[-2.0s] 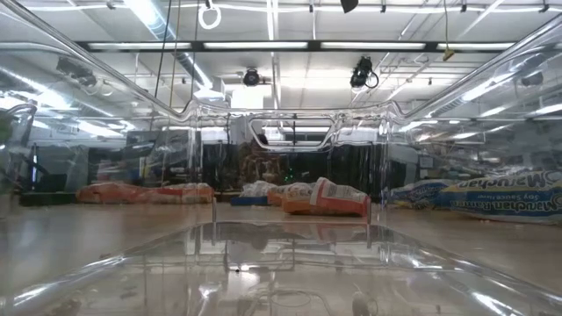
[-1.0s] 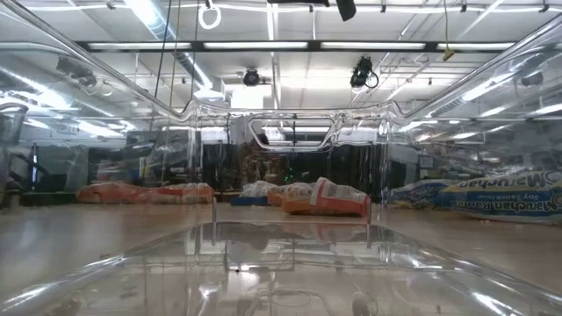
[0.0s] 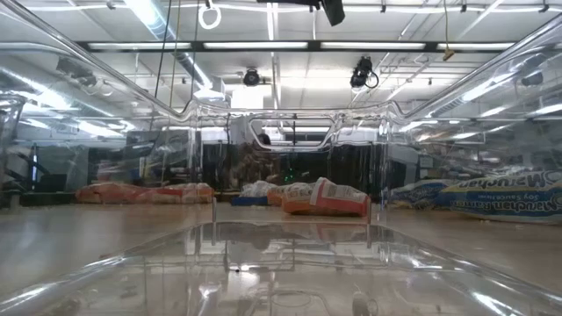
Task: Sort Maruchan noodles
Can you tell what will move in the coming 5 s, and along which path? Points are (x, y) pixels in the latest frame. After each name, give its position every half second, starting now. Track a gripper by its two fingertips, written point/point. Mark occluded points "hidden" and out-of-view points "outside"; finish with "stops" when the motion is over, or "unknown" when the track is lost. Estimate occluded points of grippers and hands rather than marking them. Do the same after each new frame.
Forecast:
right gripper: (258, 1)/(251, 0) (258, 0)/(250, 0) (260, 4)/(251, 0) (266, 10)/(256, 0) (272, 16)/(260, 0) (276, 24)/(262, 0) (278, 29)/(264, 1) (280, 31)/(265, 3) (280, 34)/(265, 6) (280, 37)/(264, 9) (283, 40)/(266, 11)

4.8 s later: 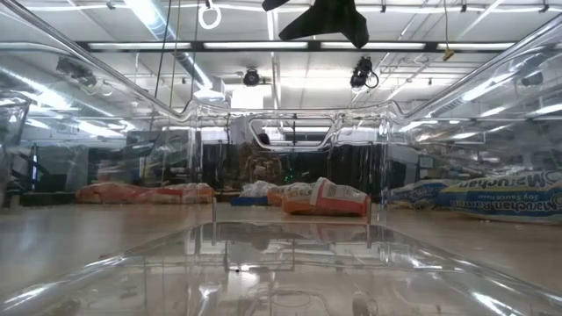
pink and yellow noodle packet: hidden hidden hidden hidden hidden hidden hidden (450, 174) (315, 95) (300, 90) (305, 87)
blue Maruchan ramen packet: (427, 194) (427, 194) (427, 194) (427, 194) (427, 194) (427, 194) (426, 194) (407, 193) stops
left gripper: outside outside outside outside outside (185, 5)/(182, 0) (252, 11)/(253, 0) (252, 18)/(258, 0) (270, 25)/(282, 1) (281, 68)/(302, 56) (292, 75)/(312, 68)
right gripper: (280, 37)/(263, 8) (286, 45)/(270, 17) (326, 75)/(310, 53) (366, 105)/(350, 89) (407, 135)/(391, 125) (463, 166)/(433, 160) (474, 183)/(447, 180) (438, 155)/(432, 153) (323, 62)/(321, 58) (309, 57)/(308, 54) (312, 51)/(310, 47)

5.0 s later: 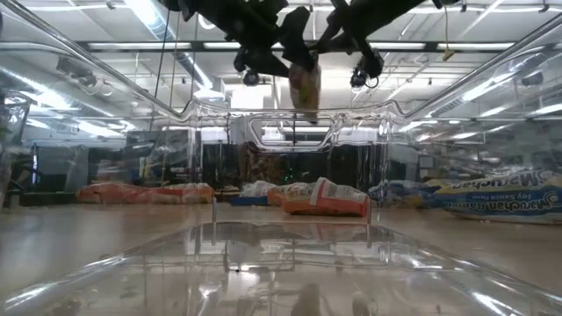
pink and yellow noodle packet: (305, 87) (309, 82) (314, 77) (304, 65) hidden hidden hidden hidden hidden hidden hidden
left gripper: (292, 75)/(312, 68) (297, 71)/(313, 65) (302, 67)/(314, 63) (294, 55)/(302, 51) outside outside outside outside outside outside outside
right gripper: (312, 51)/(310, 47) (313, 47)/(310, 40) (314, 42)/(311, 33) (331, 17)/(331, 10) (359, 3)/(360, 0) (360, 10)/(361, 0) (359, 6)/(360, 0) (363, 11)/(362, 0) (374, 30)/(367, 13) (384, 44)/(376, 26) (388, 50)/(380, 33)

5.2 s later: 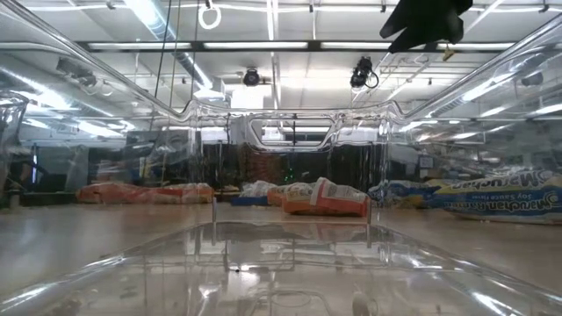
orange spicy chicken noodle packet: (326, 198) (326, 198) (326, 198) (287, 198) (249, 198) (211, 197) (211, 197) (205, 198) (188, 190) (194, 156) (237, 86)
left gripper: outside outside (92, 22)/(112, 31) (136, 51)/(153, 54) (179, 80)/(194, 76) (223, 109)/(235, 99) (223, 154)/(247, 146) (230, 193)/(260, 197) (215, 177)/(231, 176) (206, 167)/(213, 164) outside
right gripper: (389, 51)/(381, 36) (389, 51)/(382, 36) (401, 39)/(395, 20) (365, 85)/(366, 73) (328, 130)/(337, 126) (292, 176)/(307, 178) (373, 104)/(366, 97) (416, 61)/(405, 50) (412, 66)/(402, 55) (413, 59)/(405, 49) (422, 34)/(416, 27)

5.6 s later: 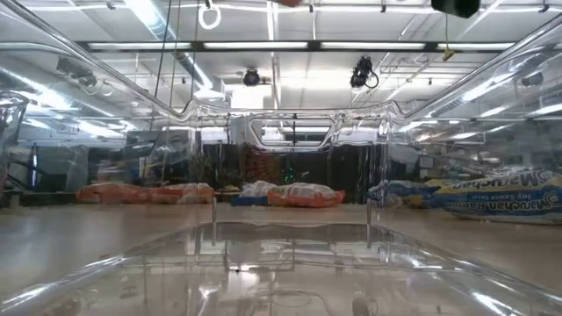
orange spicy chicken noodle packet: (288, 1) (287, 56) (285, 107) (285, 136) (282, 153) stops

